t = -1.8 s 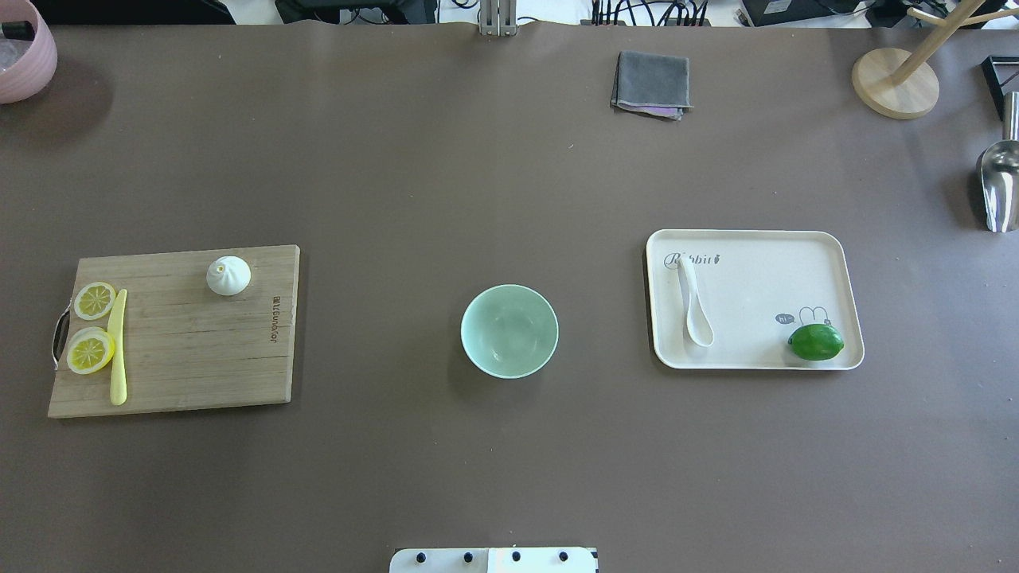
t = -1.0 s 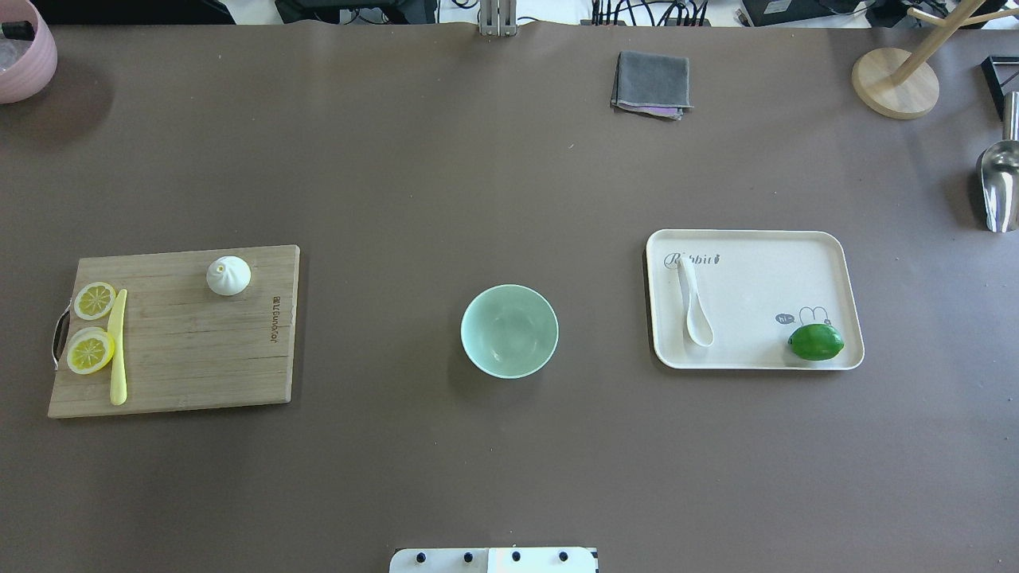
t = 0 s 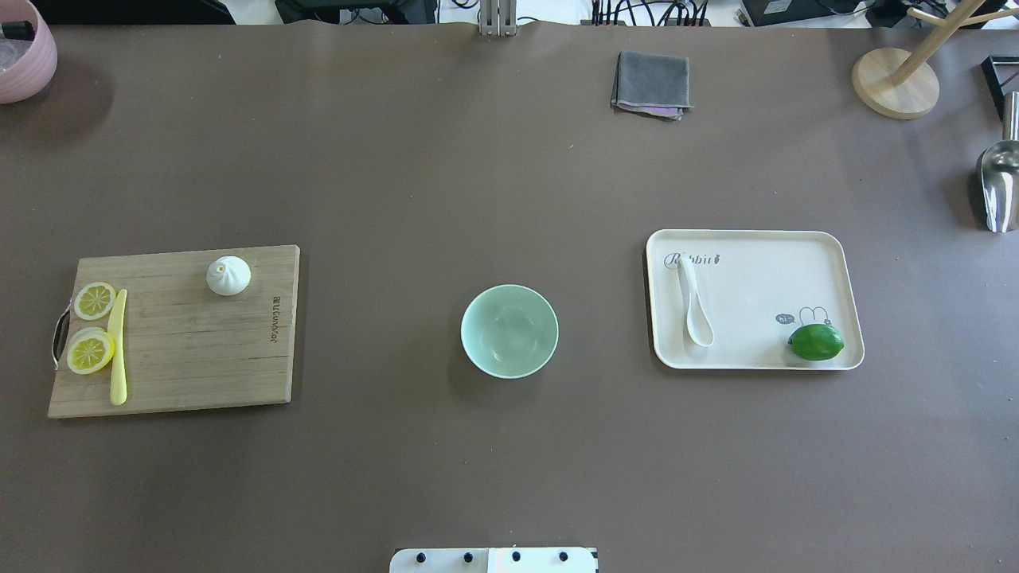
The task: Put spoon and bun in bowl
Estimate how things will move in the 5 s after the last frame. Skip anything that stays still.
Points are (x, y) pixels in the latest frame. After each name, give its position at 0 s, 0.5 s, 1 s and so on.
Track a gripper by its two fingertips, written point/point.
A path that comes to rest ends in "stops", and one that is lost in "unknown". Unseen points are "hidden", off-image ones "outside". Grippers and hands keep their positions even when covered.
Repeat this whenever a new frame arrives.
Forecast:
white ceramic spoon: (696, 306) (696, 306) (696, 306) (696, 306) (696, 306) (696, 306) (696, 306) (696, 306) (687, 298) (673, 286) (659, 274)
robot's left gripper: outside outside outside outside/(26, 145) (50, 155)/(103, 173) (127, 194)/(175, 215) (143, 204)/(190, 226) (146, 205)/(192, 227) (146, 205)/(192, 227) (145, 206)/(191, 228) (160, 229)/(206, 252)
robot's right gripper: outside outside (957, 183)/outside (838, 198)/(898, 194) (758, 227)/(818, 223) (716, 252)/(775, 245) (688, 260)/(743, 253) (669, 278)/(720, 274) (686, 284)/(702, 283) (686, 266)/(696, 266) (660, 243)/(671, 243)

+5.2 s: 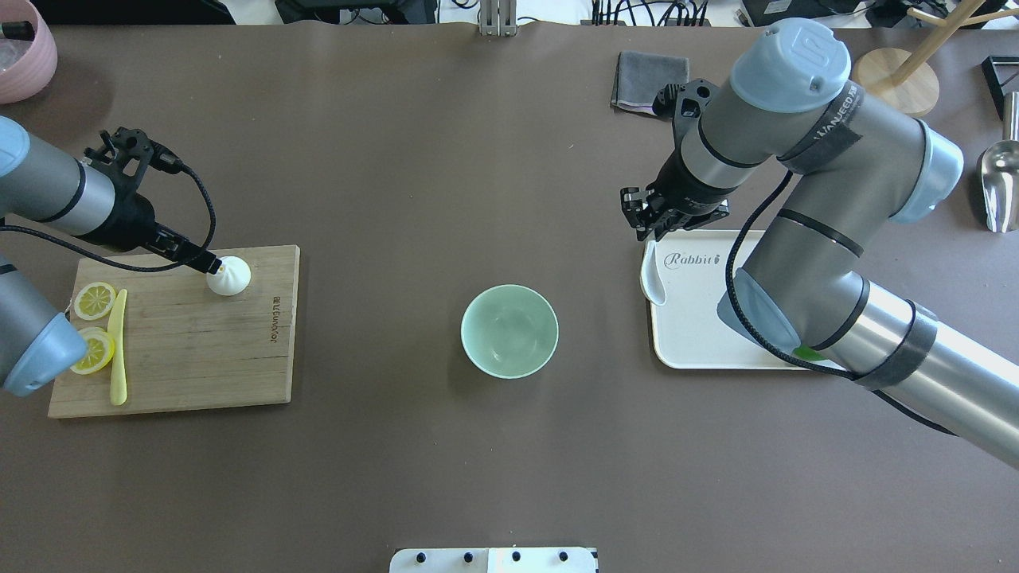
white ceramic spoon: (653, 269) (618, 268) (599, 266) (593, 264) (545, 296) (517, 326) (501, 329) (503, 318) stops
white steamed bun: (228, 275) (228, 275) (228, 274) (228, 271) (229, 205) (235, 184) (273, 198) (379, 252) (457, 291) (506, 318) (507, 331)
robot's left gripper: (172, 243)/(218, 266) (192, 265)/(235, 287) (206, 270)/(233, 284) (218, 251)/(226, 255) (222, 199)/(228, 201) (226, 187)/(231, 188) (242, 182)/(247, 183) (355, 234)/(360, 234) (456, 305)/(461, 306) (497, 325)/(502, 325) (482, 319)/(530, 322)
robot's right gripper: (642, 235)/(653, 235) (608, 231)/(619, 231) (589, 229)/(601, 229) (567, 226)/(579, 227) (529, 277)/(541, 278) (499, 306)/(513, 306) (482, 283)/(537, 287) (565, 222)/(626, 226) (687, 203)/(745, 196) (720, 200)/(776, 192) (722, 199)/(779, 192)

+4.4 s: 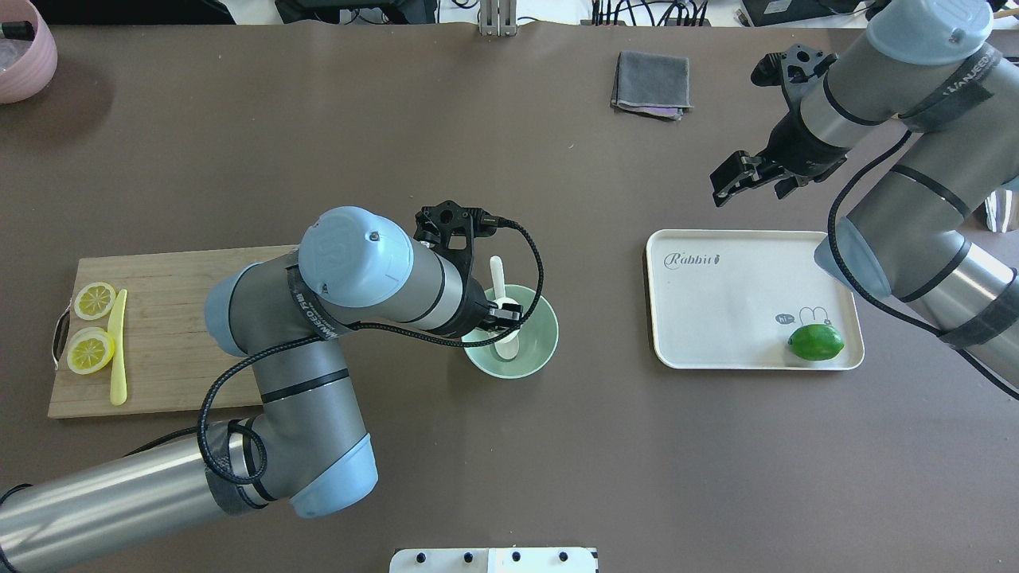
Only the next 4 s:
white steamed bun: (506, 315) (507, 328) (508, 341) stops
robot's left gripper: (493, 323)/(498, 323) (489, 323)/(526, 326) (411, 266)/(471, 273) (176, 160)/(240, 177) outside outside outside outside outside
robot's right gripper: (718, 201)/(775, 193) (719, 201)/(776, 194) (760, 187)/(820, 178) (879, 185)/(942, 171) (1015, 186)/outside outside outside stops

